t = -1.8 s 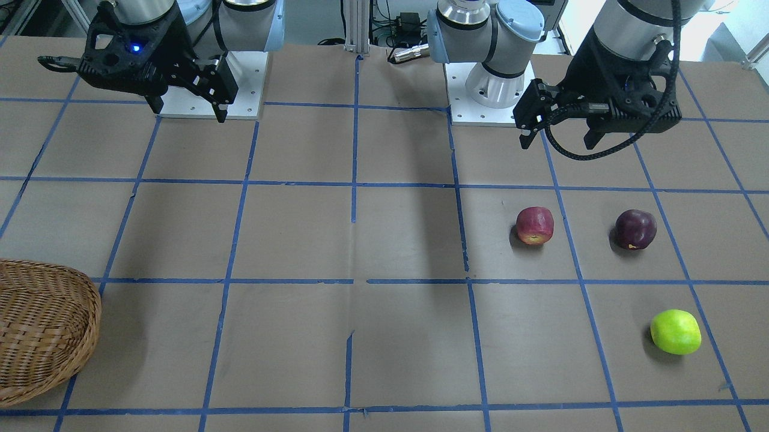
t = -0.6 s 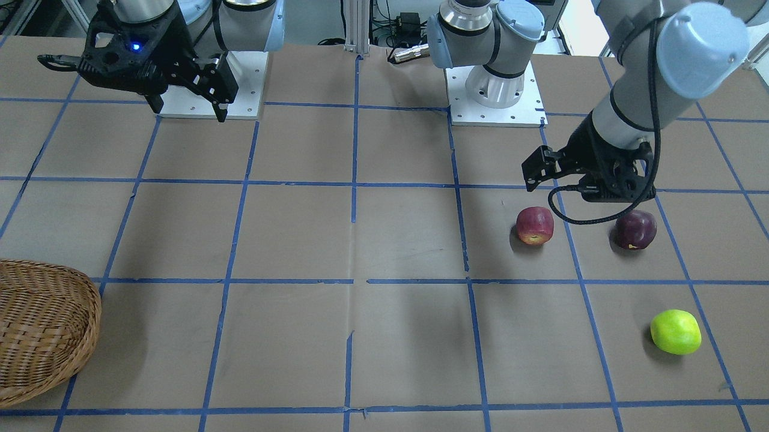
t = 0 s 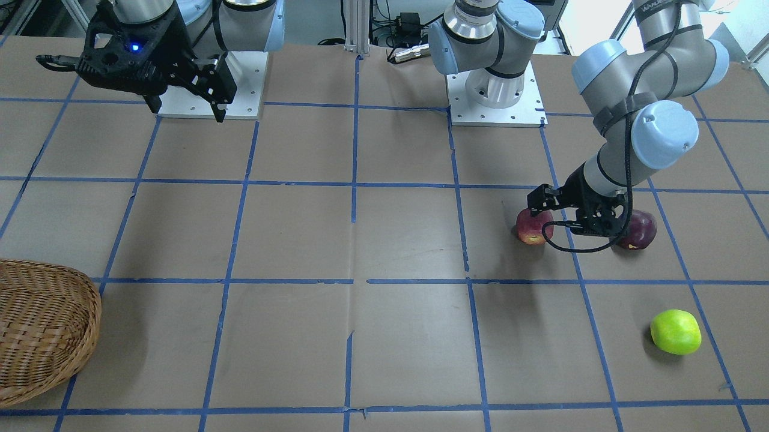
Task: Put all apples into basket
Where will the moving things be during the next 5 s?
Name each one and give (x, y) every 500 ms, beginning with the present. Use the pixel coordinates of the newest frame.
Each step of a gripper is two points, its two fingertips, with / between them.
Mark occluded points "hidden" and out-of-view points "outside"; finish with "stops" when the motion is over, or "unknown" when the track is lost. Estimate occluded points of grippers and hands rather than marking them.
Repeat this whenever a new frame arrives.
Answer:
red apple: (535, 226) (536, 227) (538, 229) (497, 235) (444, 242) (378, 264) (322, 284) stops
robot's left gripper: (573, 216)/(532, 213) (558, 223)/(520, 220) (555, 236)/(518, 234) (552, 237)/(520, 236) (468, 249)/(434, 247) (373, 273)/(336, 270) (351, 287)/(315, 285) (365, 291)/(317, 289) (512, 261)/(465, 263) (630, 227)/(585, 228) (664, 222)/(624, 218)
robot's right gripper: (220, 120)/(161, 111) (219, 120)/(160, 111) (219, 120)/(160, 111) (220, 121)/(162, 112) (221, 119)/(164, 111) (221, 121)/(163, 112) (218, 126)/(161, 117) (217, 145)/(160, 136) (225, 200)/(171, 192) (304, 254)/(253, 255) (325, 277)/(278, 280)

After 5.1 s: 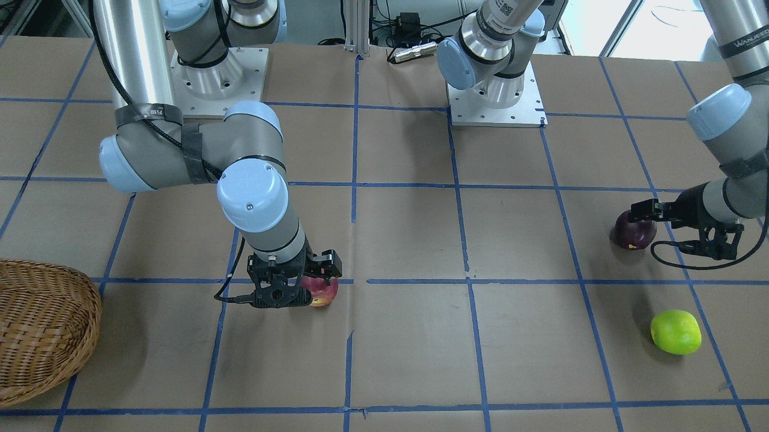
red apple: (320, 286) (319, 287) (318, 288) (261, 286) (149, 281) (67, 277) hidden hidden hidden hidden hidden
dark purple apple: (634, 229) (633, 230) (633, 230) (582, 241) (481, 263) (398, 282) (362, 294) (347, 301) stops
robot's left gripper: (668, 224)/(628, 219) (650, 226)/(613, 220) (646, 230)/(612, 223) (620, 235)/(584, 227) (515, 250)/(477, 244) (407, 277)/(367, 274) (372, 292)/(333, 291) (373, 289)/(327, 290) (477, 285)/(427, 284) (619, 294)/(568, 295) (687, 312)/(634, 313)
robot's right gripper: (327, 280)/(281, 283) (334, 284)/(289, 287) (335, 284)/(293, 287) (332, 285)/(295, 287) (239, 272)/(194, 271) (60, 272)/(9, 272) outside outside outside (44, 303)/outside (227, 301)/(174, 297)

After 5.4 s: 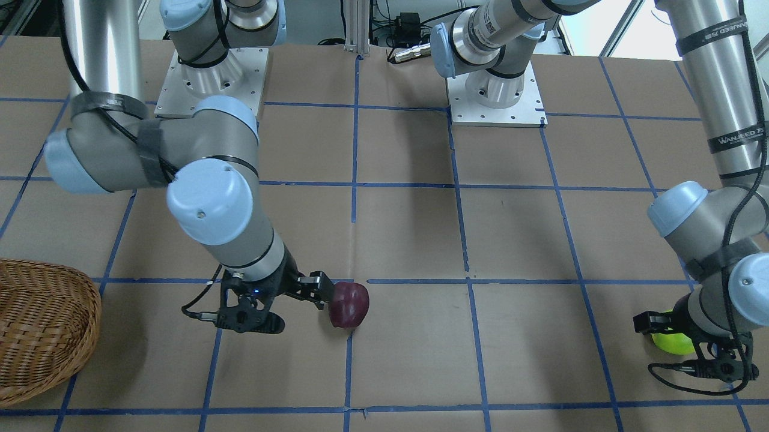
dark purple apple: (348, 305) (348, 306) (347, 307) (346, 308) (314, 306) (235, 299) (76, 282) (6, 287) (1, 296) stops
green apple: (675, 331) (675, 331) (675, 331) (675, 331) (668, 325) (621, 315) (482, 299) (379, 287) (336, 284) (331, 289) (328, 288)
robot's left gripper: (697, 330)/(645, 329) (703, 329)/(651, 329) (699, 329)/(649, 329) (699, 331)/(650, 332) (694, 329)/(653, 327) (655, 320)/(611, 315) (511, 306)/(469, 298) (381, 288)/(341, 280) (353, 282)/(316, 275) (355, 283)/(319, 278) (400, 279)/(350, 275)
robot's right gripper: (317, 303)/(268, 299) (358, 303)/(313, 298) (369, 303)/(326, 297) (369, 303)/(328, 298) (362, 306)/(325, 300) (260, 295)/(217, 289) (72, 276)/(23, 274) (10, 290)/outside (4, 300)/outside (14, 289)/outside (96, 293)/(38, 293)

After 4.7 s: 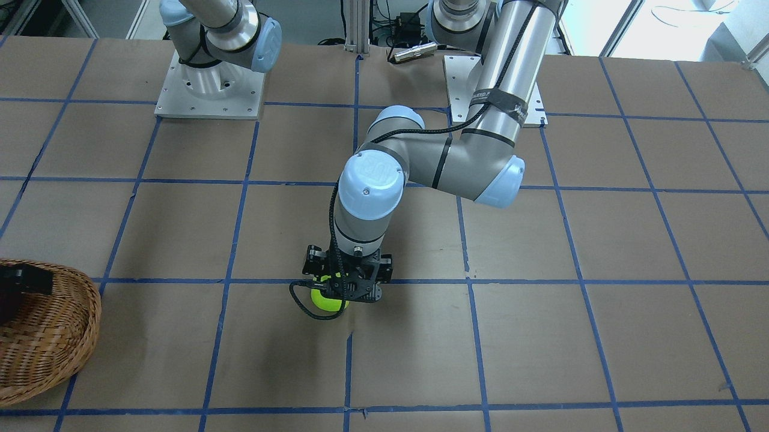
green apple: (328, 292) (327, 284) (327, 280) (328, 282) (328, 282) (328, 282) (303, 282) (278, 282) (237, 286) (142, 303) (47, 320)
robot's left gripper: (366, 285)/(320, 280) (445, 267)/(392, 260) (544, 201)/(483, 190) (555, 173)/(496, 164) (563, 161)/(503, 156) stops
robot's right gripper: (45, 289)/outside (148, 296)/(92, 294) (283, 295)/(233, 289) (340, 300)/(293, 298) (345, 293)/(300, 292) (346, 283)/(303, 282) (346, 281)/(305, 280) (341, 280)/(306, 279) (239, 287)/(198, 281) (73, 292)/(28, 288) (27, 306)/outside

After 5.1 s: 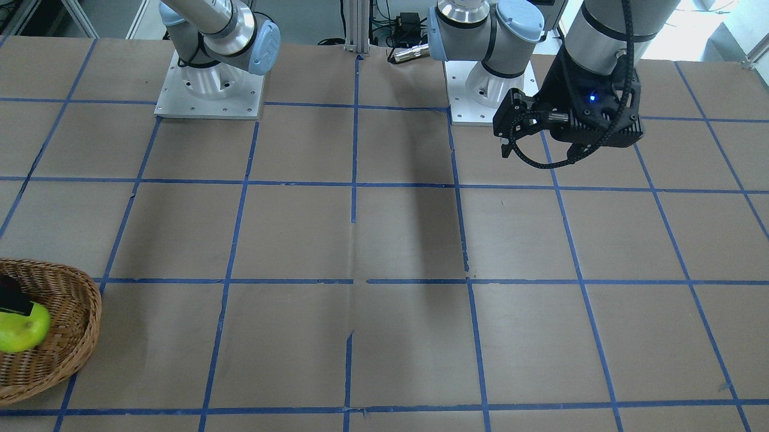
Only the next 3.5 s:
robot's right gripper: (26, 310)/outside (14, 270)/outside (21, 147)/outside (138, 114)/(70, 107) (216, 122)/(155, 116) (230, 125)/(171, 119) (210, 123)/(153, 116) (207, 121)/(149, 113)

